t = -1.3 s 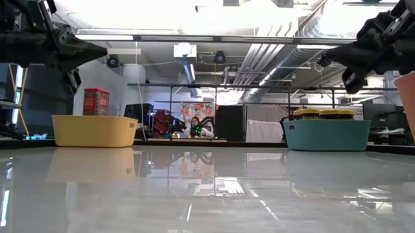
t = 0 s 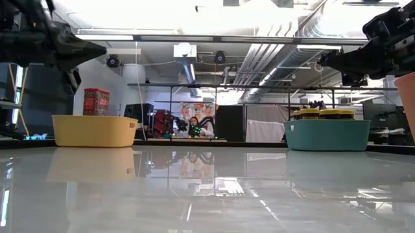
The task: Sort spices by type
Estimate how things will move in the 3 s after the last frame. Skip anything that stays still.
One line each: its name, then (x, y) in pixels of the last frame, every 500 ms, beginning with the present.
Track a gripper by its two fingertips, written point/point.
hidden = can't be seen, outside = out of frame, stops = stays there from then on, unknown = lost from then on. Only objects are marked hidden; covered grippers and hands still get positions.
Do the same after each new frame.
robot's left gripper: (107, 53)/(107, 53) (88, 44)/(88, 44) stops

